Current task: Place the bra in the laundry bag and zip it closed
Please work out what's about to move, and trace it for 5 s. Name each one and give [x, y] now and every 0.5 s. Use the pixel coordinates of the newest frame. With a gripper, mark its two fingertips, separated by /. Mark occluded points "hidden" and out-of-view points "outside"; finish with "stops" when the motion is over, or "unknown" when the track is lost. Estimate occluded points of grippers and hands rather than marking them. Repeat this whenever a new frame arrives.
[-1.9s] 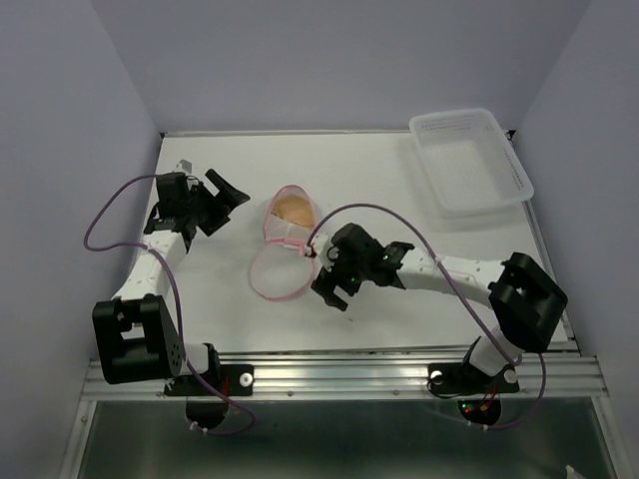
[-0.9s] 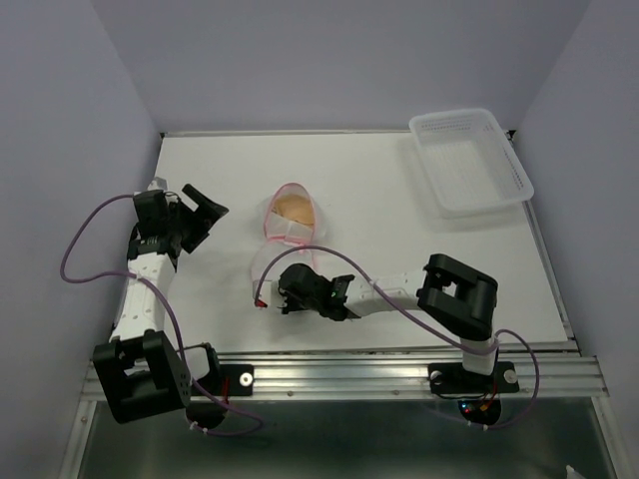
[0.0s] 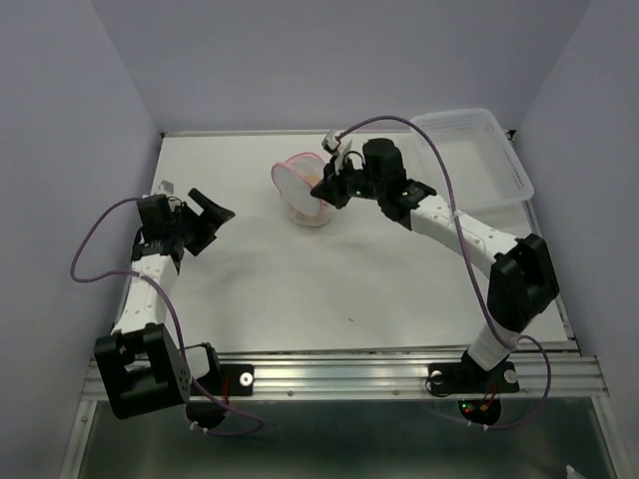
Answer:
white mesh laundry bag with pink trim: [305, 190] [312, 190] [315, 213] [317, 232] [318, 235] [318, 236] [312, 236] [315, 238] [307, 240] [298, 241] [299, 242]
beige bra: [312, 195] [319, 203] [318, 230] [317, 250] [318, 251] [318, 255] [313, 255] [315, 254] [306, 254] [298, 254] [298, 255]
robot's left gripper: [214, 235]/[232, 214] [234, 223]/[252, 205] [240, 169]/[260, 154] [278, 187]/[301, 189] [292, 199]/[308, 205] [296, 217]/[296, 217] [288, 219]/[288, 219] [286, 222]/[286, 222] [273, 248]/[273, 248] [261, 235]/[261, 235] [266, 235]/[266, 235]
robot's right gripper: [309, 193]/[309, 193] [314, 179]/[314, 179] [327, 214]/[327, 214] [339, 223]/[339, 223] [339, 224]/[339, 224] [341, 217]/[341, 217] [334, 211]/[334, 210] [333, 205]/[349, 202] [352, 194]/[374, 194] [381, 179]/[414, 185] [326, 227]/[350, 231]

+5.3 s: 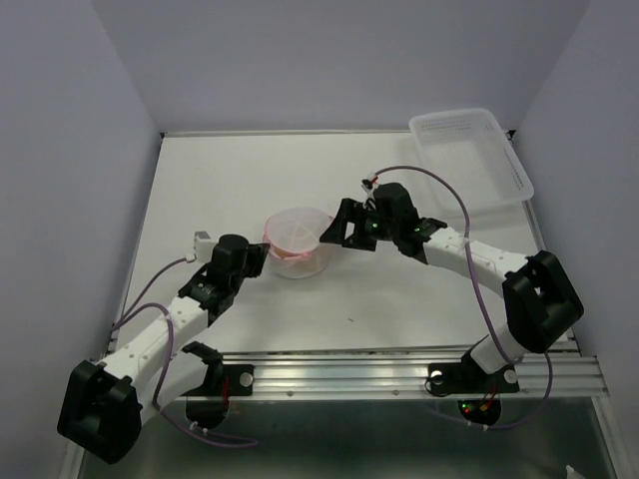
white mesh laundry bag with pink trim: [300, 242] [300, 243] [299, 245] [299, 245] [303, 241] [310, 235] [318, 234] stops
beige bra: [298, 255] [298, 257] [297, 259] [297, 259] [301, 256] [309, 252] [318, 251] [321, 255] hidden hidden [320, 255]
robot's left gripper: [266, 245]/[266, 245] [272, 248]/[272, 248] [270, 251]/[270, 251] [270, 253]/[270, 253] [265, 253]/[267, 246] [261, 252]/[277, 230] [320, 249]/[344, 244] [326, 246]/[350, 244] [318, 252]/[338, 248] [314, 244]/[326, 240] [318, 241]/[323, 239]
robot's right gripper: [319, 239]/[340, 244] [312, 242]/[326, 246] [312, 248]/[321, 252] [308, 240]/[313, 243] [313, 234]/[313, 234] [318, 226]/[318, 226] [324, 225]/[324, 225] stops

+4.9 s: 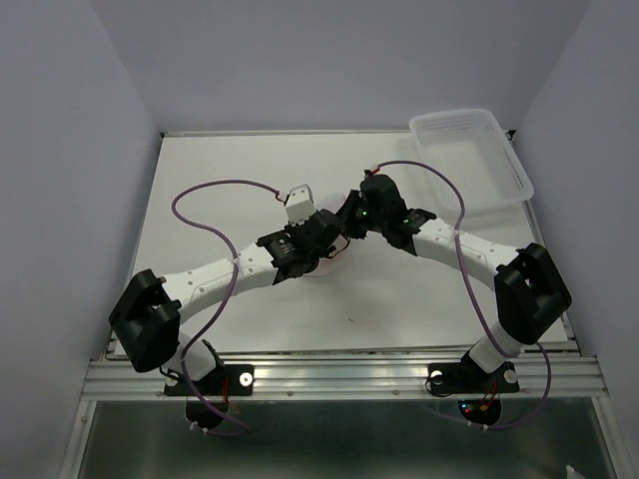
white mesh laundry bag with pink trim: [321, 236] [319, 238] [315, 242] [318, 238] [325, 229] [327, 237] [334, 236] [336, 237] [336, 238] [335, 239] [331, 242]
beige bra: [321, 254] [319, 256] [316, 260] [318, 258] [330, 247] [334, 248] [336, 246] [337, 247] [337, 248] [336, 250] [333, 259]
robot's left gripper: [318, 240]/[324, 238] [317, 245]/[320, 243] [313, 250]/[314, 250] [316, 250]/[316, 249] [304, 250]/[304, 249] [306, 243]/[306, 243] [317, 232]/[317, 232] [322, 235]/[322, 235] [323, 236]/[323, 236] [317, 236]/[317, 236] [292, 238]/[292, 238]
robot's right gripper: [323, 227]/[324, 227] [323, 228]/[324, 229] [322, 230]/[323, 230] [325, 230]/[326, 230] [338, 216]/[338, 216] [344, 221]/[367, 206] [341, 252]/[344, 215] [333, 242]/[328, 212] [326, 237]/[323, 224] [324, 233]/[324, 233] [340, 237]/[340, 237]

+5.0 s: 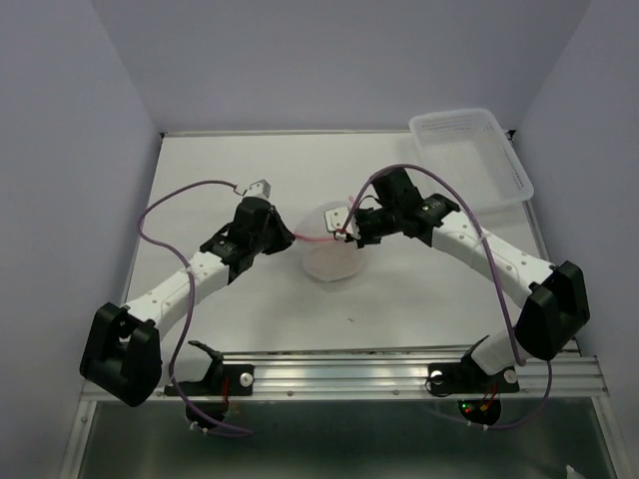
white mesh laundry bag with pink trim: [330, 242] [326, 238] [320, 240] [316, 243] [315, 250] [316, 259] [306, 255] [303, 249] [302, 248] [309, 254] [314, 260]
beige bra: [332, 259] [327, 258] [321, 258] [316, 259] [315, 262] [316, 270] [306, 267] [303, 262] [303, 258] [308, 264] [313, 269]
robot's left gripper: [292, 236]/[292, 236] [291, 228]/[291, 228] [308, 221]/[308, 221] [310, 225]/[310, 225] [307, 227]/[307, 227] [279, 234]/[279, 234] [273, 226]/[273, 225] [278, 219]/[278, 219] [292, 220]/[292, 220] [293, 225]/[293, 225] [277, 233]/[277, 232]
robot's right gripper: [341, 238]/[341, 238] [344, 251]/[344, 219] [319, 251]/[323, 218] [313, 243]/[320, 218] [317, 232]/[317, 232] [326, 234]/[326, 234] [324, 259]/[331, 222] [300, 244]/[306, 209] [295, 235]/[298, 215] [301, 227]/[301, 226] [310, 238]/[310, 238]

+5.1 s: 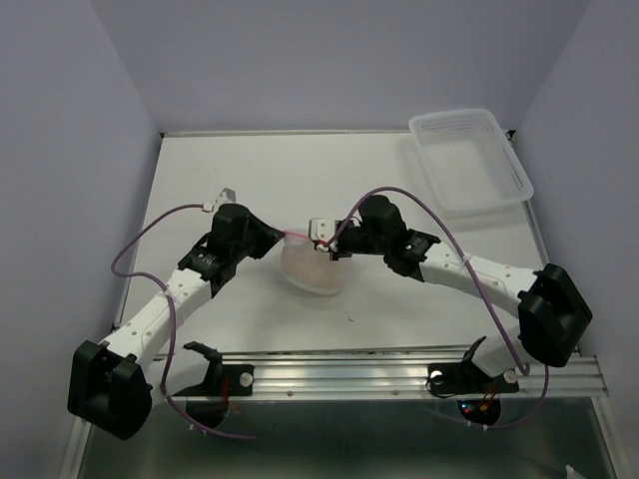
white mesh laundry bag with pink trim: [316, 261] [328, 260] [327, 233] [323, 214] [323, 215] [322, 212] [326, 216] [329, 218] [330, 225] [332, 231] [332, 231]
beige bra: [313, 270] [328, 270] [327, 245] [323, 228] [323, 228] [323, 226] [327, 229] [329, 231] [330, 236] [332, 242] [332, 242]
robot's left gripper: [280, 233]/[280, 233] [294, 230]/[295, 229] [303, 189]/[303, 189] [300, 190]/[300, 190] [293, 195]/[293, 195] [295, 193]/[295, 193] [301, 212]/[301, 212] [305, 226]/[305, 226] [305, 242]/[305, 242] [277, 247]/[305, 241] [236, 224]/[264, 209]
robot's right gripper: [312, 240]/[312, 239] [323, 246]/[323, 244] [327, 208]/[327, 206] [325, 232]/[326, 213] [318, 231]/[333, 197] [360, 173]/[383, 186] [343, 191]/[358, 204] [352, 208]/[352, 208] [358, 221]/[359, 221] [356, 211]/[377, 218] [406, 176]/[435, 189]

